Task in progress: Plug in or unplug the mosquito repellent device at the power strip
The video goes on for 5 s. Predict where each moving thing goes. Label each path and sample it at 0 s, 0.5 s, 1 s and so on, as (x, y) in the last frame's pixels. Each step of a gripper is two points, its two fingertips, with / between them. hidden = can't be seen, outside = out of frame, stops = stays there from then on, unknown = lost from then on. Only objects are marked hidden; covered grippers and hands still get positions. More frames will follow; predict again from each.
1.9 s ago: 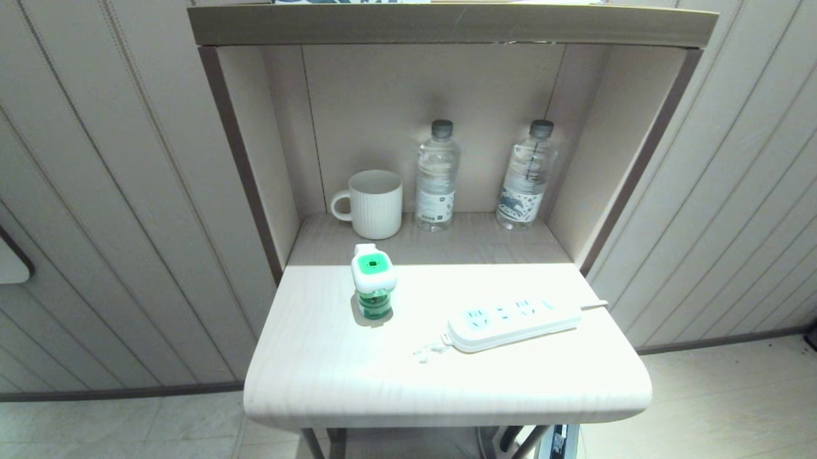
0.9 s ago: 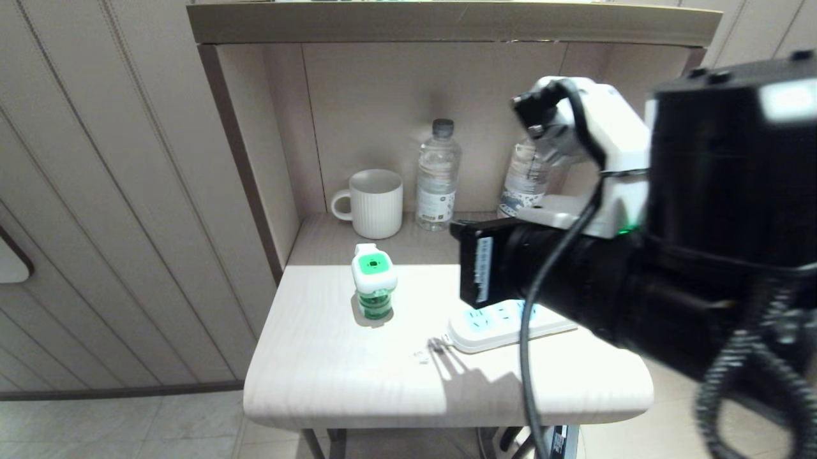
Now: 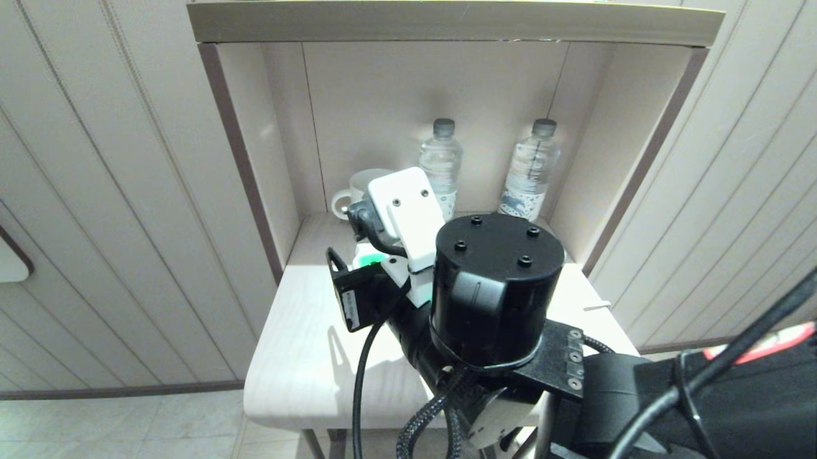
robot's right gripper: (326, 254)/(392, 230) (323, 238)/(403, 220) (329, 249)/(412, 230) (327, 251)/(412, 236) (336, 256)/(416, 246) (336, 261)/(413, 250) (334, 260)/(412, 247) (330, 250)/(407, 236) (329, 251)/(405, 237) (340, 250)/(392, 240) (349, 247)/(390, 240)

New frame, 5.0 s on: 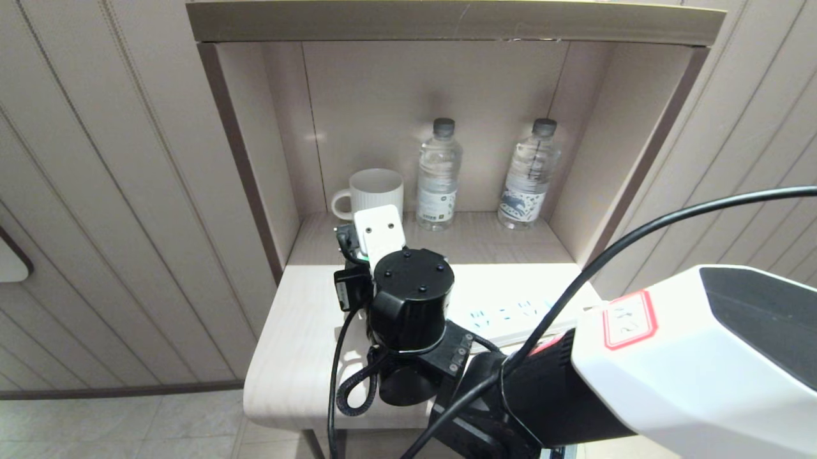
green and white mosquito repellent device: (374, 280) (405, 253) (530, 221) (729, 226) (779, 332) (792, 404) (785, 426) (762, 431) (737, 427) (682, 406) (623, 371)
robot's right gripper: (349, 247)/(390, 240) (369, 225)/(414, 216) (477, 180)/(534, 163) (645, 174)/(709, 153) (695, 291)/(745, 270) (708, 385)/(748, 349) (702, 409)/(738, 368) (679, 413)/(714, 373) (653, 403)/(689, 366) (601, 386)/(635, 353) (567, 353)/(594, 326)

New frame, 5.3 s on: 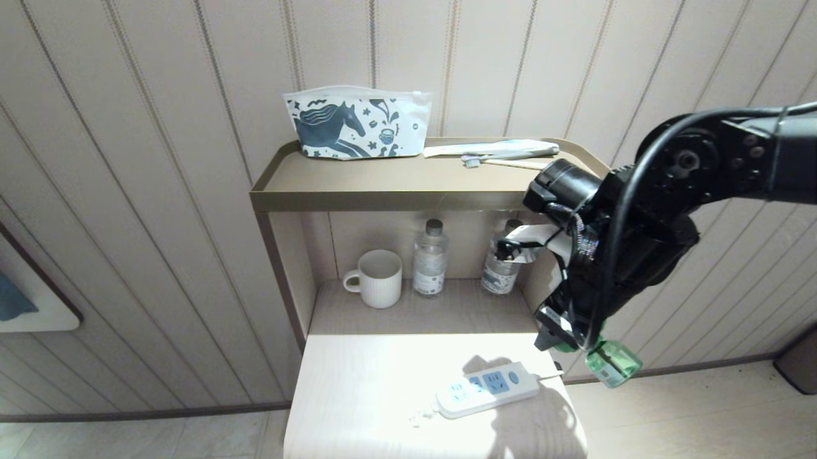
green and white mosquito repellent device: (592, 353) (562, 365) (535, 375) (529, 377) (523, 377) stops
robot's right gripper: (541, 350)/(563, 323) (506, 361)/(525, 336) (497, 380)/(513, 353) (493, 383)/(508, 357) (487, 380)/(502, 355) stops

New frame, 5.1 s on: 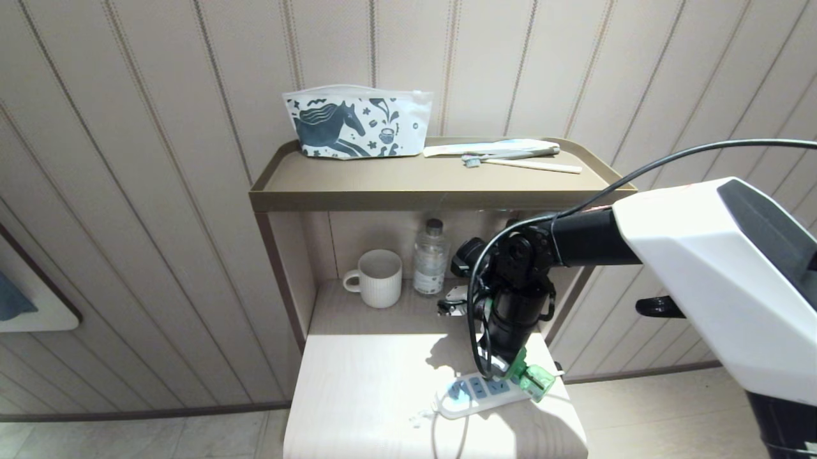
green and white mosquito repellent device: (522, 375) (518, 375) (517, 375) (514, 376) (511, 377) (510, 379) (509, 380) (508, 379) stops
robot's right gripper: (487, 379)/(502, 354) (484, 379)/(499, 354) (482, 382)/(497, 357) (477, 380)/(497, 358) (478, 376)/(499, 356) (477, 380)/(499, 360) (475, 385)/(496, 365) (474, 385)/(495, 364) (475, 390)/(496, 369) (475, 394)/(495, 374) (478, 396)/(498, 376)

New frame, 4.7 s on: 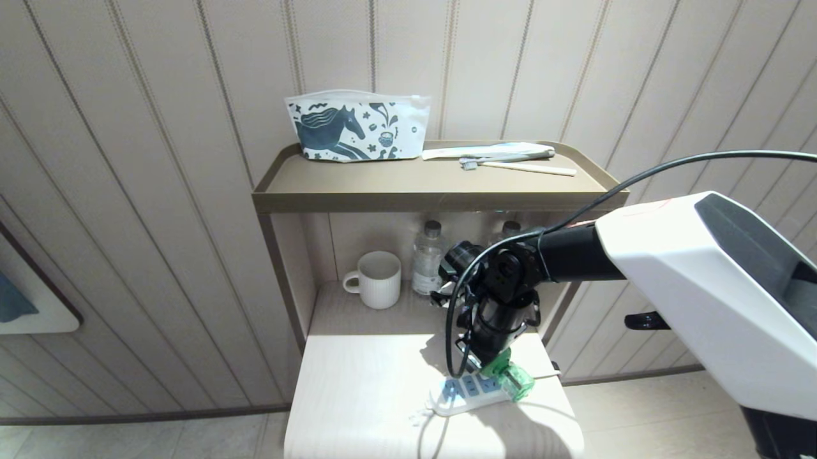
robot's right gripper: (474, 394)/(494, 374) (481, 396)/(501, 376) (482, 394)/(503, 374) (482, 396)/(503, 376) (474, 391)/(504, 362) (472, 377)/(510, 342) (492, 372)/(536, 331) (569, 381)/(597, 352) (704, 383)/(707, 382) outside outside

